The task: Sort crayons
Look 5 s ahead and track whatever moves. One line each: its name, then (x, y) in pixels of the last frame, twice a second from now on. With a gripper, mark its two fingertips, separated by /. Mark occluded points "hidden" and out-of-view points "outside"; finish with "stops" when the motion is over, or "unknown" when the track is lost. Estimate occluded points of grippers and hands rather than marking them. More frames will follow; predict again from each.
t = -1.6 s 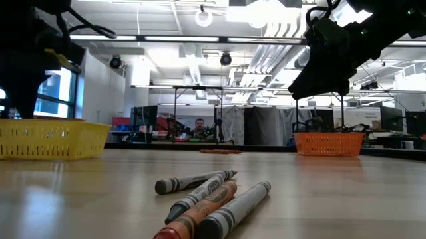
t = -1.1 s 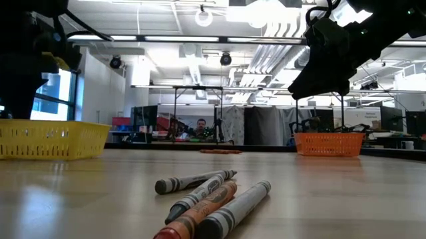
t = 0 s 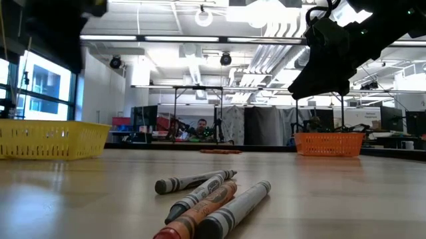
robot's left gripper: (78, 72)/(82, 71) (172, 80)/(175, 78) (186, 127)/(187, 129) (197, 128)/(197, 130) (201, 140)/(199, 142) (203, 136)/(201, 138) (208, 141)/(205, 143) (205, 143)/(203, 144) (203, 151)/(201, 152) stops

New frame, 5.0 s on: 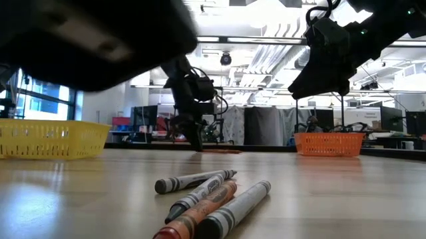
orange crayon: (214, 151) (203, 120) (187, 87) (143, 69) (87, 89) (67, 114) (65, 119) hidden hidden hidden hidden
robot's left gripper: (200, 151)/(200, 151) (193, 128)/(193, 128) (184, 80)/(184, 80) (129, 58)/(129, 58) (60, 92)/(60, 92) (38, 120)/(38, 120) (45, 119)/(45, 119) (48, 119)/(49, 115) (142, 51)/(143, 45) (155, 60)/(159, 59) (157, 67)/(161, 66)
robot's right gripper: (289, 91)/(292, 97) (289, 91)/(292, 97) (289, 91)/(292, 97) (289, 92)/(292, 97) (289, 92)/(292, 97) (289, 92)/(292, 97) (289, 92)/(292, 97) (289, 92)/(292, 97) (289, 91)/(292, 97) (289, 92)/(292, 97) (282, 85)/(286, 91)

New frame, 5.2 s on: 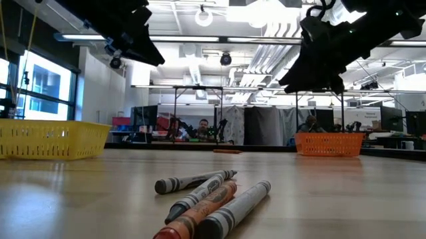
robot's right gripper: (280, 84)/(284, 91) (269, 94)/(273, 99) (242, 113)/(247, 115) (228, 136)/(232, 136) (228, 146)/(232, 146) (235, 151)/(238, 151) (234, 150)/(234, 150) (234, 149)/(234, 149) (233, 126)/(233, 126) (229, 134)/(229, 134) (227, 139)/(230, 141)

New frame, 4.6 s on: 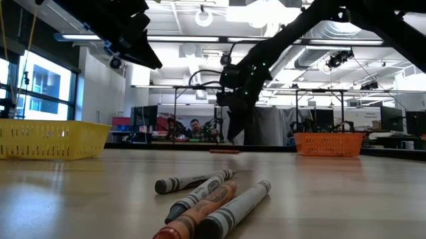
orange crayon: (225, 151) (225, 151) (225, 151) (225, 151) (225, 151) (232, 134) (242, 96) (244, 74) (245, 51) (245, 48) (245, 44)
robot's left gripper: (157, 67)/(161, 66) (157, 67)/(161, 66) (157, 66)/(162, 66) (157, 66)/(162, 66) (157, 66)/(162, 66) (157, 66)/(162, 66) (156, 69)/(160, 68) (157, 67)/(162, 66) (198, 61)/(204, 60) (216, 43)/(221, 40) (218, 37)/(224, 31)
robot's right gripper: (229, 137)/(229, 137) (228, 139)/(230, 141) (229, 154)/(231, 154) (231, 159)/(231, 158) (233, 159)/(233, 159) (230, 132)/(230, 132) (244, 95)/(244, 95) (245, 83)/(245, 83) (245, 56)/(245, 56) (246, 57)/(246, 57) (246, 49)/(246, 49)

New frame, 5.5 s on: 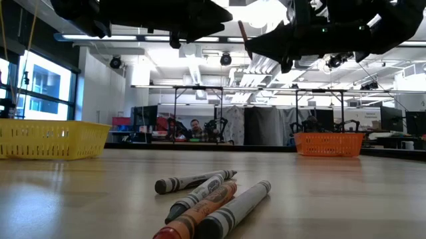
orange crayon: (246, 40) (239, 30) (232, 26) (229, 26) (229, 25) (230, 25) (210, 38) (179, 57) hidden hidden hidden
robot's left gripper: (224, 26)/(232, 17) (224, 28)/(232, 17) (224, 28)/(232, 17) (229, 22)/(234, 12) (232, 17)/(233, 14) (232, 16)/(232, 16) (230, 24)/(230, 24) (140, 64)/(140, 64) (64, 107)/(64, 107) (53, 119)/(56, 120) (87, 96)/(90, 97)
robot's right gripper: (245, 46)/(245, 46) (244, 30)/(244, 30) (231, 33)/(231, 33) (229, 33)/(229, 33) (229, 33)/(229, 33) (229, 33)/(229, 34) (231, 35)/(232, 45) (267, 56)/(268, 64) (266, 65)/(268, 72) (266, 65)/(268, 72) (270, 70)/(272, 78)

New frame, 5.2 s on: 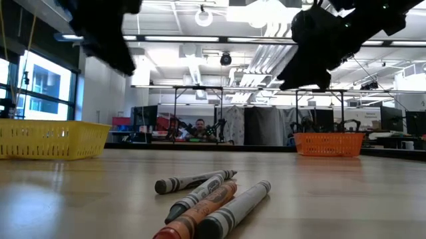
gray crayon: (196, 181) (196, 181) (196, 181) (196, 181) (196, 181) (196, 180) (212, 161) (253, 120) (288, 104) (308, 118) (324, 128)
robot's left gripper: (131, 75)/(132, 71) (148, 77)/(147, 69) (110, 84)/(102, 74) (102, 81)/(93, 70) (91, 83)/(80, 73) (96, 83)/(85, 74) (97, 83)/(87, 74) (96, 84)/(85, 75) (95, 89)/(84, 82) (128, 91)/(125, 88) (140, 93)/(139, 91)
robot's right gripper: (277, 79)/(280, 88) (296, 96)/(295, 108) (287, 127)/(276, 125) (254, 141)/(236, 136) (228, 162)/(209, 154) (230, 194)/(215, 185) (249, 187)/(248, 186) (269, 103)/(269, 103) (304, 101)/(304, 101) (320, 111)/(320, 111) (326, 126)/(326, 126)

